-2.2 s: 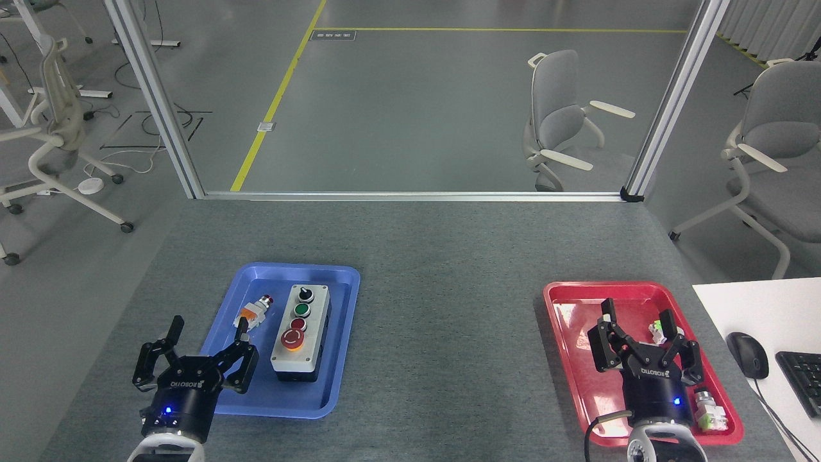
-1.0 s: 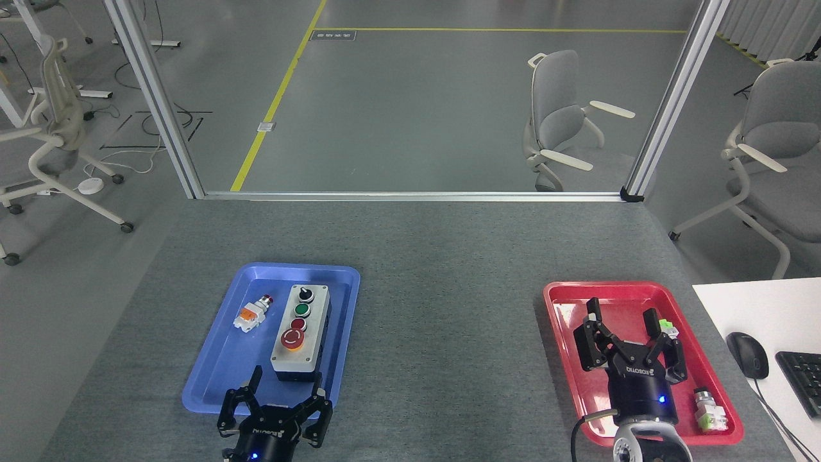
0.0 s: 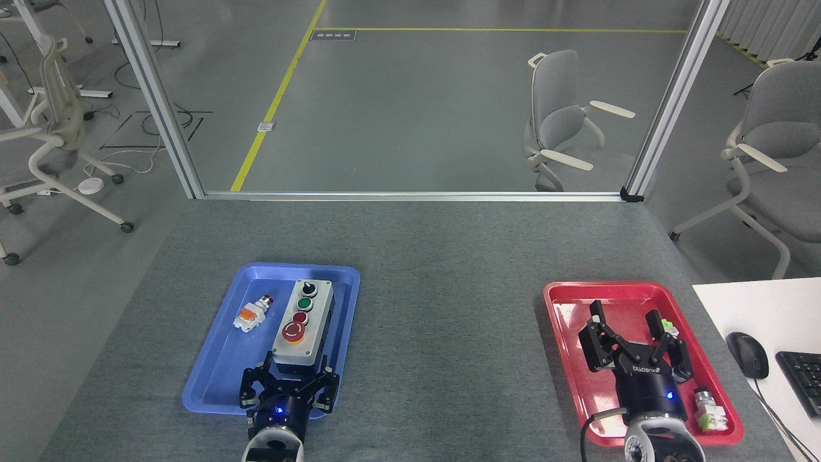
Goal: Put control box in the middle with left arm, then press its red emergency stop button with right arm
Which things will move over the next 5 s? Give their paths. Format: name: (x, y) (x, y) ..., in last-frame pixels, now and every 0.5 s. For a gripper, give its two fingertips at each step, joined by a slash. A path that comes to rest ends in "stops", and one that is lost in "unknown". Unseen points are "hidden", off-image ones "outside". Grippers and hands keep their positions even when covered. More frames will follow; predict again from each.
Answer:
grey control box with buttons: (303, 326) (305, 320) (305, 309) (317, 296) (395, 298) (448, 337) (470, 352) (469, 354) (462, 355) (453, 355) (449, 355)
robot's left gripper: (270, 354)/(319, 356) (272, 343)/(320, 343) (299, 332)/(299, 332) (297, 304)/(297, 304) (395, 318)/(395, 318) (442, 349)/(442, 349) (458, 363)/(459, 363) (435, 354)/(475, 375) (432, 356)/(477, 379) (369, 357)/(414, 380) (234, 326)/(285, 334)
robot's right gripper: (648, 311)/(596, 303) (663, 333)/(618, 312) (644, 317)/(600, 321) (660, 305)/(610, 313) (660, 298)/(611, 307) (659, 298)/(610, 307) (623, 298)/(599, 305) (598, 308)/(598, 308) (599, 300)/(599, 300) (561, 281)/(561, 281) (488, 275)/(488, 275)

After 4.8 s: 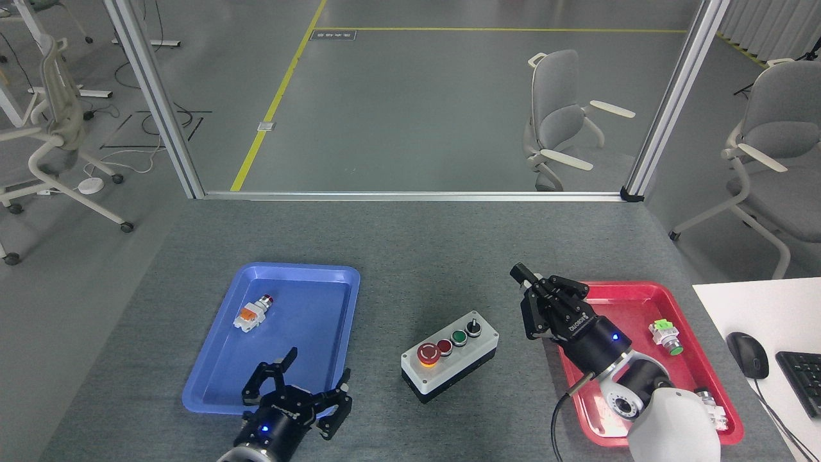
robot's left gripper: (292, 348)/(341, 365) (157, 302)/(207, 293) (134, 307)/(184, 294) (144, 315)/(194, 303) (171, 337)/(220, 326) stops
robot's right gripper: (514, 269)/(514, 269) (454, 292)/(454, 292) (426, 329)/(426, 329) (413, 340)/(413, 340) (413, 342)/(413, 342) (421, 343)/(421, 343) (422, 352)/(422, 352) (437, 312)/(419, 322) (550, 254)/(517, 261) (655, 245)/(611, 238) (653, 269)/(602, 270)

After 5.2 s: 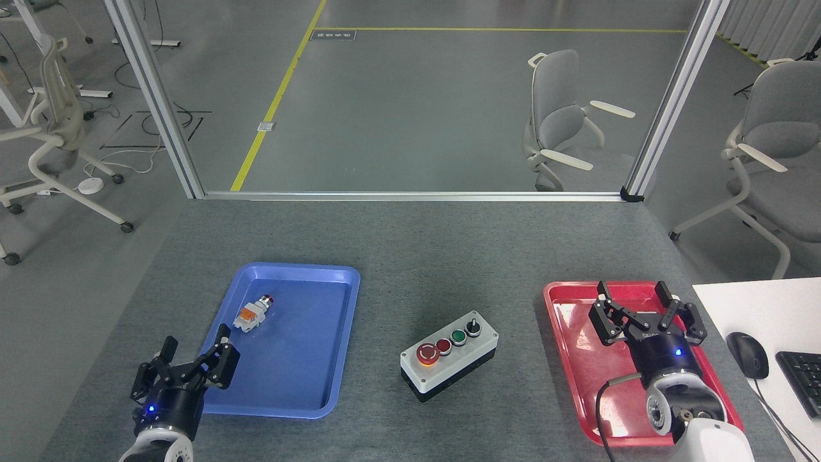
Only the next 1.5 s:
robot's right gripper: (655, 286)/(602, 287) (663, 327)/(607, 326) (666, 329)/(610, 325) (657, 336)/(604, 329)

